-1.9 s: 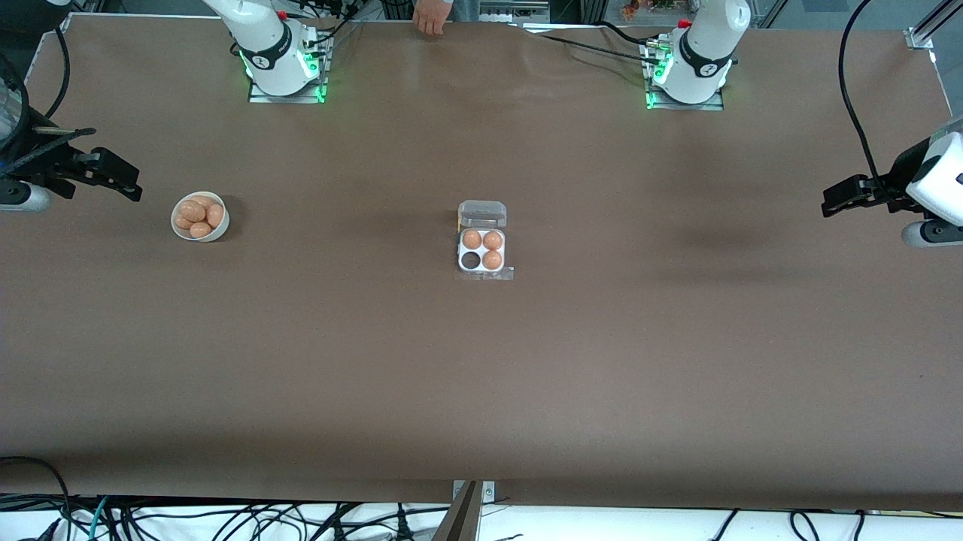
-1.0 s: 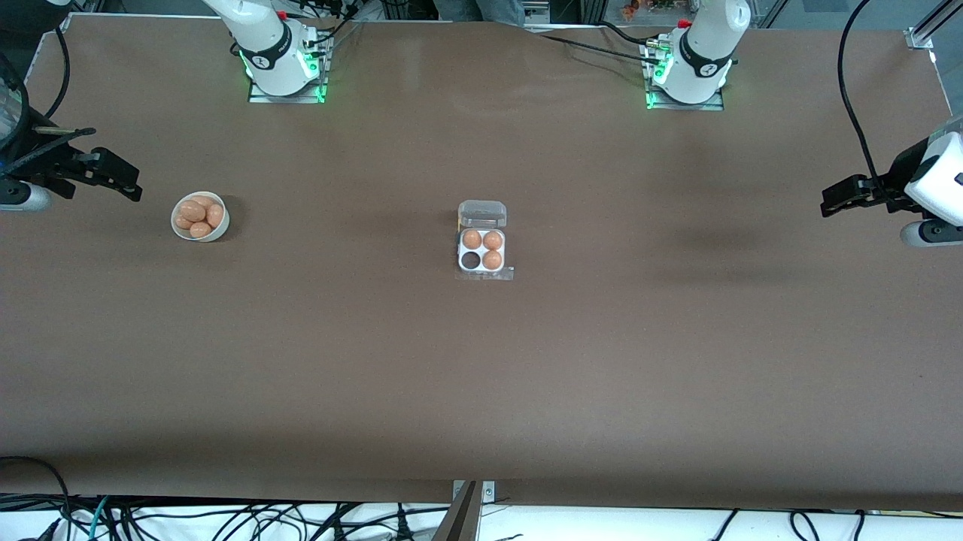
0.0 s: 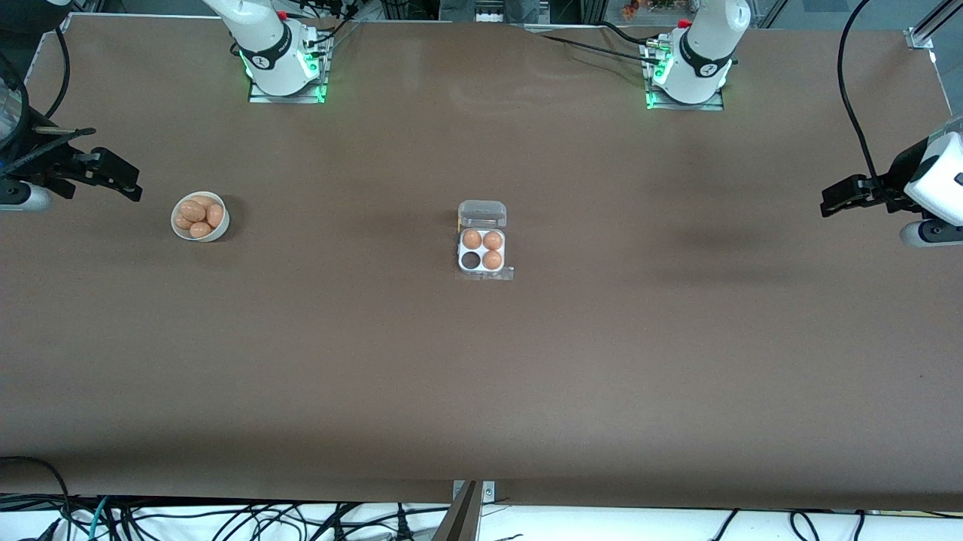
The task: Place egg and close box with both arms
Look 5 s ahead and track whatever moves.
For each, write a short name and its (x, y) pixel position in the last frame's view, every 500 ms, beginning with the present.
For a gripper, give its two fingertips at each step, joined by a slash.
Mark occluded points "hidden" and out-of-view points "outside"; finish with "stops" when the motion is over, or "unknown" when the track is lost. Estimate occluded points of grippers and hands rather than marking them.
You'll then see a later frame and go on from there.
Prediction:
robot's right gripper: (74, 193)/(135, 196) (74, 193)/(135, 196) (75, 193)/(136, 196) (104, 195)/(160, 197) (123, 202)/(173, 207) (145, 206)/(189, 208) (161, 212)/(201, 211) (168, 214)/(207, 213) (167, 209)/(205, 208) (170, 210)/(205, 208) (176, 212)/(207, 210)

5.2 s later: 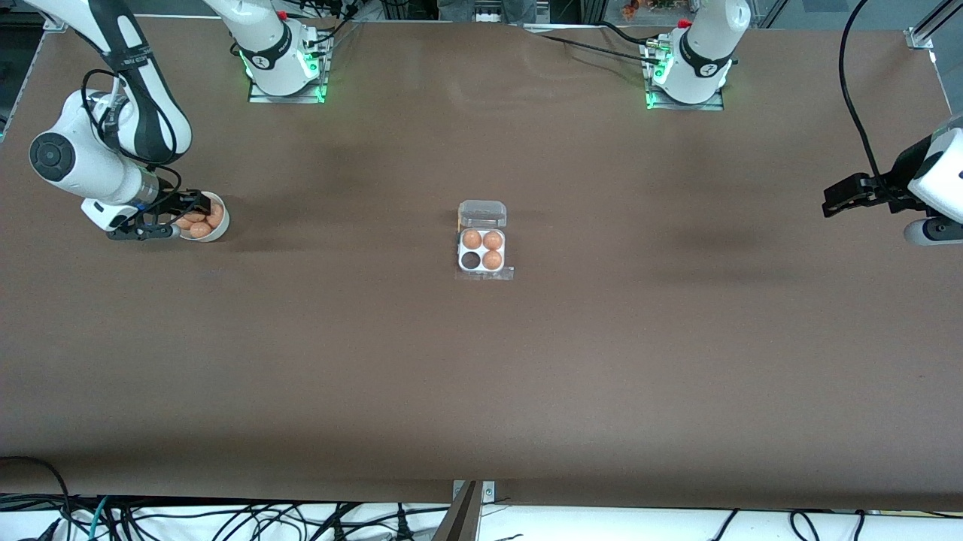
robot's right gripper: (178, 212)/(206, 211) (182, 213)/(206, 212) (185, 213)/(205, 212) (184, 214)/(204, 214) (174, 220)/(195, 219) (214, 232)/(236, 232) (309, 238)/(331, 242) (399, 239)/(419, 247) (454, 245)/(473, 253) (460, 249)/(478, 257) (464, 245)/(482, 253)

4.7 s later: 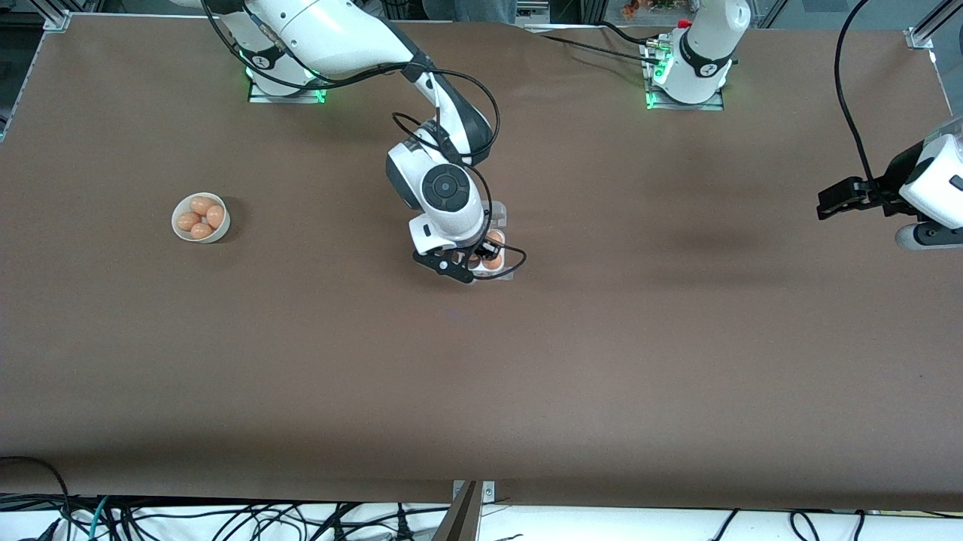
robot's left gripper: (822, 213)/(883, 209) (813, 213)/(874, 210) (793, 208)/(854, 207) (701, 191)/(757, 193) (652, 165)/(672, 166) (588, 147)/(593, 147) (542, 157)/(543, 157) (505, 172)/(506, 172) (492, 180)/(492, 180) (485, 195)/(486, 195) (486, 219)/(488, 218)
robot's right gripper: (462, 247)/(480, 255) (464, 245)/(484, 254) (460, 247)/(496, 263) (437, 272)/(475, 286) (369, 279)/(412, 290) (281, 270)/(327, 278) (173, 232)/(224, 237) (92, 187)/(149, 192) (85, 185)/(142, 190) (91, 190)/(148, 195) (91, 190)/(148, 195)

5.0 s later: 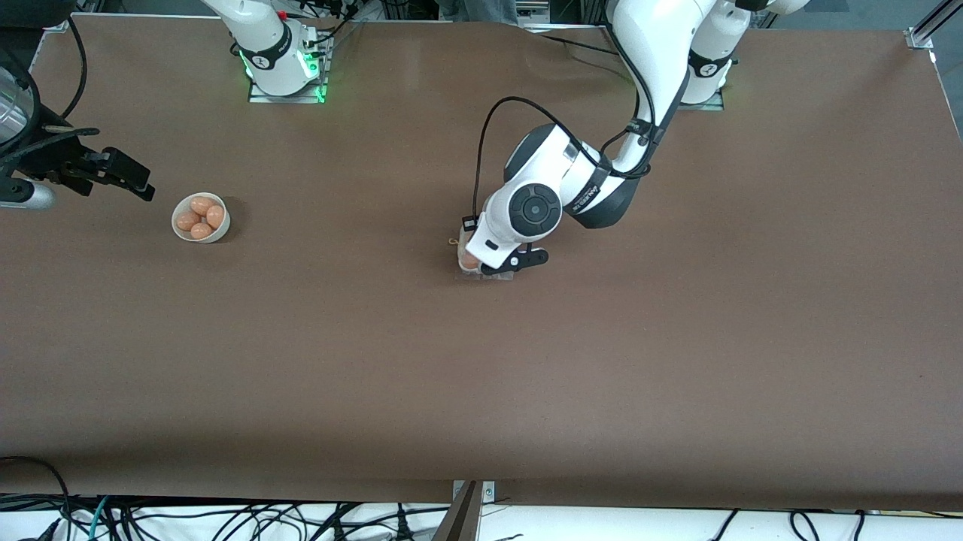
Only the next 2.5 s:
robot's left gripper: (486, 220)/(488, 219) (491, 233)/(501, 231) (532, 245)/(575, 239) (634, 258)/(688, 253) (706, 266)/(764, 262) (807, 260)/(870, 255)

